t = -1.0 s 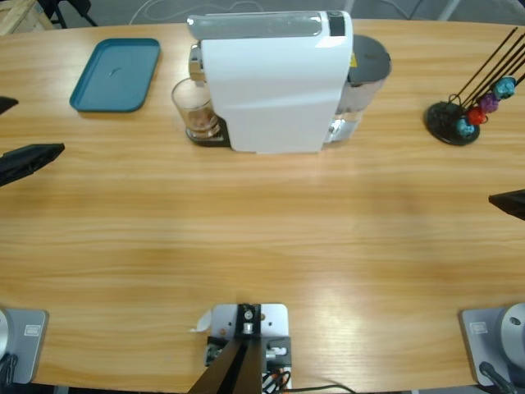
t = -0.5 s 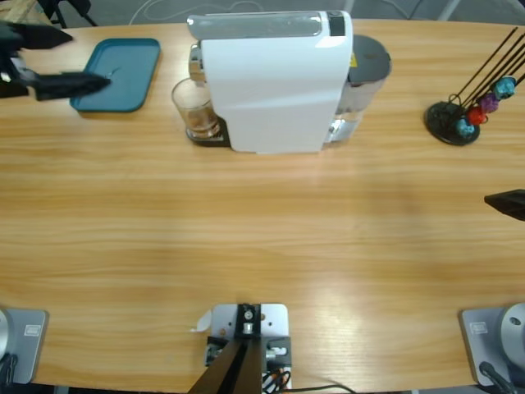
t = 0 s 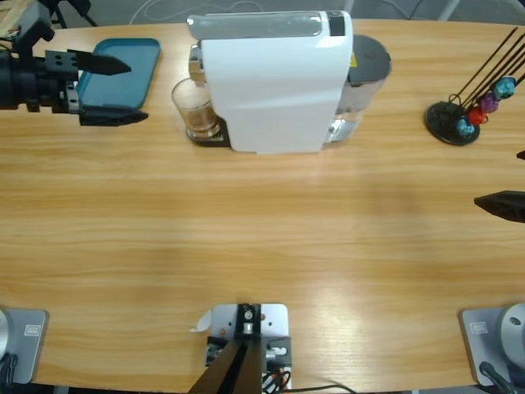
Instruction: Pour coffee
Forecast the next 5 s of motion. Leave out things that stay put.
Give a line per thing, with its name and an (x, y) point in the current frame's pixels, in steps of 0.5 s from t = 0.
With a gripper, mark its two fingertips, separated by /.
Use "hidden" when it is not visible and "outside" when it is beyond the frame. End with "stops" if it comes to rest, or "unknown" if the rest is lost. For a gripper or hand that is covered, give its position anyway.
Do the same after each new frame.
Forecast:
clear glass of coffee: (196, 108) (196, 108) (196, 108) (196, 108) (194, 108) (191, 107) (165, 93) (98, 45) (101, 51) (105, 56) (107, 60)
robot's left gripper: (115, 65)/(129, 112) (150, 55)/(164, 100) (165, 62)/(178, 107) (181, 68)/(192, 110) (188, 82)/(191, 95) (185, 85)/(185, 85) (161, 81)/(161, 81) (68, 12)/(68, 12) (88, 28)/(88, 28) (92, 36)/(92, 36) (76, 41)/(114, 48)

